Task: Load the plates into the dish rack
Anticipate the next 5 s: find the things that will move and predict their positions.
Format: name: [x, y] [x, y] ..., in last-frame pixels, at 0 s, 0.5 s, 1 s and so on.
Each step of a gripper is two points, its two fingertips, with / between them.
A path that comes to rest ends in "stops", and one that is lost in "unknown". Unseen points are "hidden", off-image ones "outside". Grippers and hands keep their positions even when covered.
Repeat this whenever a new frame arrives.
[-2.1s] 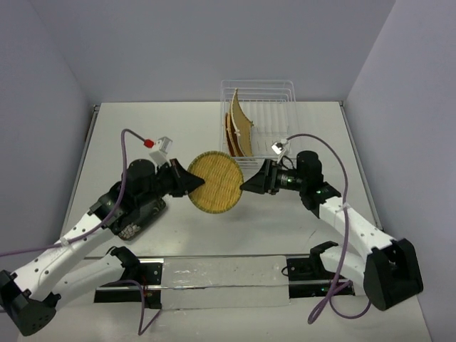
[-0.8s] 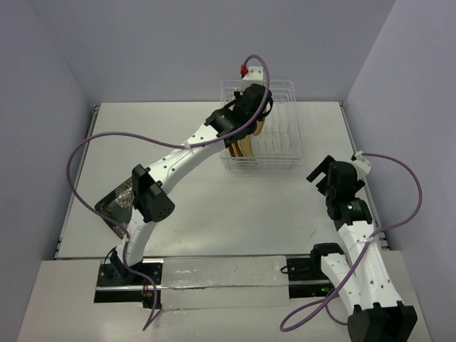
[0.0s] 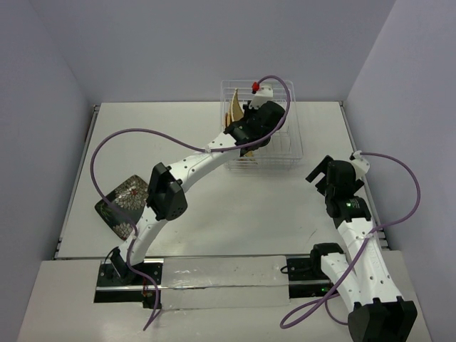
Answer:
black square floral plate: [131, 207] [131, 207] [131, 207] [131, 207] [131, 207] [131, 207] [131, 207] [131, 207] [131, 207] [136, 200] [148, 188]
robot's left gripper: [248, 117]/[249, 117] [247, 122]/[247, 122] [247, 126]/[247, 126] [249, 131]/[252, 132] [246, 134]/[261, 135] [247, 118]/[273, 123] [134, 160]/[154, 143] [96, 229]/[98, 203] [112, 237]/[113, 213] [112, 219]/[114, 197] [119, 206]/[123, 186]
robot's right gripper: [315, 173]/[335, 189] [315, 173]/[335, 189] [314, 174]/[335, 189] [314, 174]/[335, 190] [314, 174]/[334, 190] [310, 173]/[331, 187] [293, 169]/[314, 177] [238, 179]/[258, 174] [171, 173]/[190, 163] [154, 192]/[172, 182] [157, 189]/[169, 184]

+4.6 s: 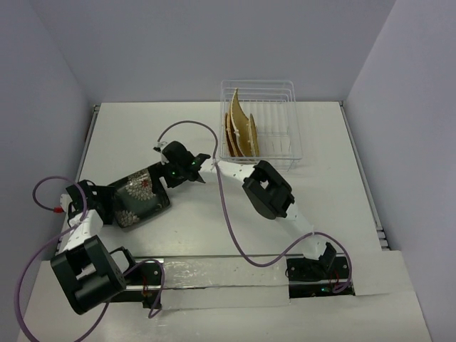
black square floral plate: [138, 197] [150, 186] [159, 182] [165, 179] [170, 179] [171, 173] [166, 150] [159, 122] [216, 114] [257, 114] [262, 122]
robot's left gripper: [113, 214]/[115, 193] [124, 201]/[130, 182] [139, 194]/[145, 184] [152, 191]/[157, 184] [159, 190]/[162, 187] [160, 185]/[160, 185] [155, 159]/[155, 158] [142, 132]/[143, 132] [215, 91]/[216, 91] [240, 118]/[241, 118] [248, 121]/[249, 121]
robot's right gripper: [153, 192]/[170, 184] [161, 187]/[170, 183] [174, 175]/[179, 174] [181, 171]/[186, 169] [185, 172]/[189, 171] [184, 174]/[193, 171] [180, 156]/[198, 146] [226, 110]/[253, 106] [296, 131]/[322, 140] [327, 143]/[352, 160] [324, 147]/[348, 163]

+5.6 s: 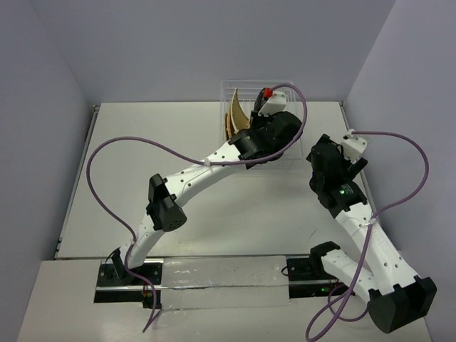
round woven bamboo plate: [254, 136] [254, 136] hidden hidden [242, 137] [237, 138] stops
black square floral plate: [257, 127] [255, 128] [252, 128] [254, 129] [251, 118] [245, 119] [262, 98] [252, 120] [242, 134] stops
white wire dish rack: [260, 126] [260, 126] [260, 126] [259, 126] [250, 127] [245, 128] stops
fish-shaped bamboo plate: [242, 126] [242, 126] [242, 126] [240, 126] [230, 126] [224, 127] stops
round orange-brown plate: [229, 135] [229, 135] [229, 135] [229, 135] [217, 135] [211, 135] stops
tan woven plate: [234, 133] [234, 133] [234, 133] [233, 133] [222, 133] [215, 133] stops
robot's left gripper: [252, 121]/[253, 121] [252, 121]/[253, 121] [250, 124]/[251, 124] [249, 125]/[250, 125] [249, 118]/[250, 118] [243, 120]/[244, 120] [256, 101]/[257, 101] [252, 110]/[253, 110] [231, 121]/[232, 122] [234, 116]/[235, 116] [233, 117]/[234, 118]
robot's right gripper: [323, 150]/[347, 166] [321, 151]/[345, 166] [320, 152]/[344, 167] [319, 153]/[343, 167] [319, 154]/[342, 168] [317, 154]/[341, 168] [319, 155]/[342, 170] [318, 166]/[340, 182] [316, 170]/[338, 185] stops

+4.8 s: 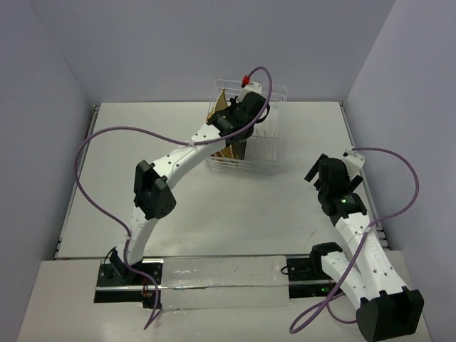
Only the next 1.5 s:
robot's left gripper: [233, 117]/[233, 118] [234, 120]/[235, 120] [236, 119]/[249, 122] [198, 81]/[225, 82]

